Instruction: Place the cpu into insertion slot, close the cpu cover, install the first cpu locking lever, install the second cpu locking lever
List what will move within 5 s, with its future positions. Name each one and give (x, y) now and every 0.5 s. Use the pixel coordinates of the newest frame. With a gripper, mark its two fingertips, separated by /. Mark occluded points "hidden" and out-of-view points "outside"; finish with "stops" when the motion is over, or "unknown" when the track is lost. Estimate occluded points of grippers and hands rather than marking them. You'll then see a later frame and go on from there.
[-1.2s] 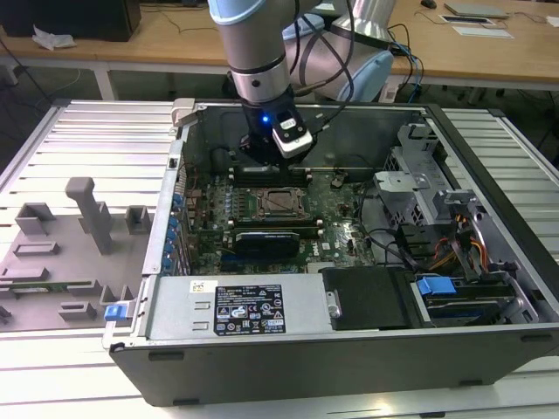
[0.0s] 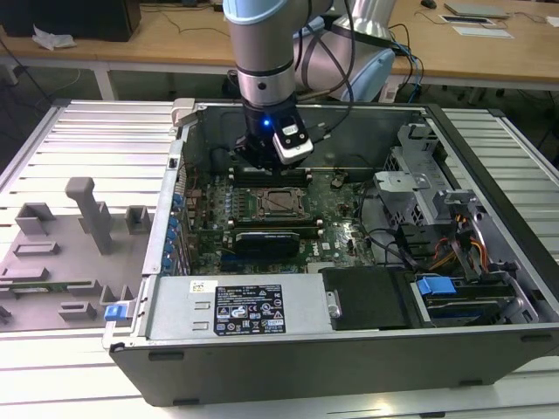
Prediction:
gripper: (279, 184)/(279, 184) (279, 188)/(278, 188) (280, 189)/(279, 189) (279, 190)/(279, 190) (282, 190)/(282, 190) (282, 192)/(282, 192) (283, 196)/(282, 196) (283, 195)/(282, 195) stops

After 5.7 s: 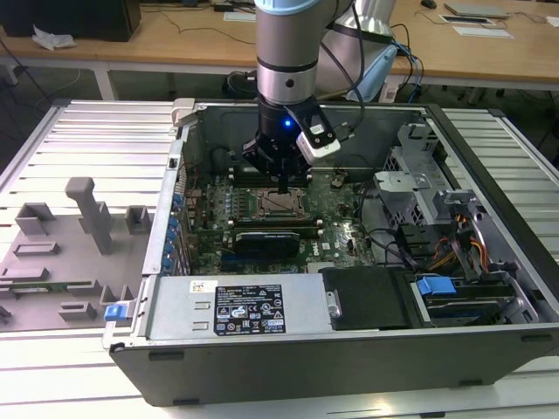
gripper: (283, 191)/(283, 191) (284, 188)/(283, 188) (284, 185)/(283, 185) (284, 187)/(284, 187) (284, 190)/(284, 190) (284, 196)/(284, 196) (284, 199)/(284, 200) (283, 202)/(283, 202) (283, 204)/(283, 204) (282, 205)/(281, 205) (278, 206)/(278, 206)

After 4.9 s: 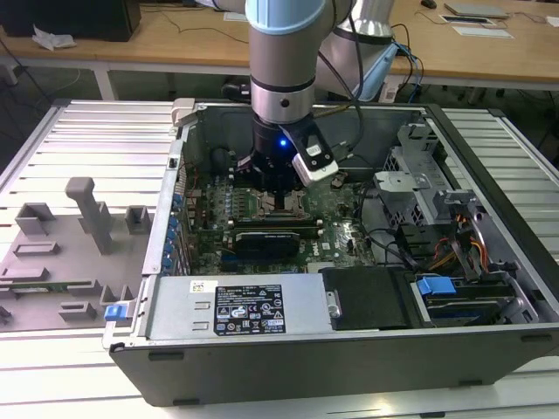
metal cpu locking lever: (298, 203) (292, 205) (287, 207) (284, 209) (281, 212) (279, 214) stops
gripper: (279, 207)/(279, 207) (273, 209)/(272, 209) (268, 211)/(267, 211) (265, 212)/(265, 212) (262, 213)/(262, 213) (259, 215)/(258, 215) (258, 215)/(257, 215) (257, 217)/(257, 217) (257, 215)/(257, 215) (258, 206)/(257, 206) (259, 201)/(258, 201)

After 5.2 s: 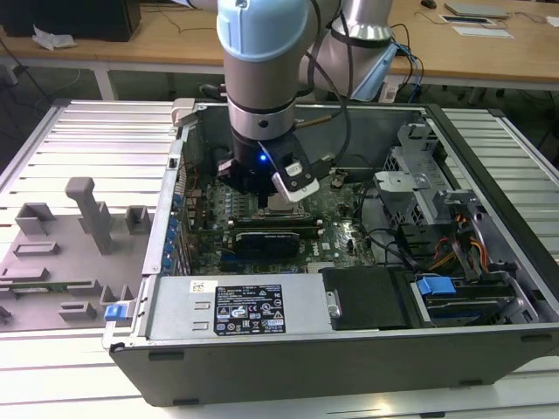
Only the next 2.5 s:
gripper: (261, 203)/(261, 203) (275, 204)/(274, 204) (283, 203)/(283, 203) (283, 198)/(283, 198) (283, 192)/(283, 192) (283, 191)/(283, 191)

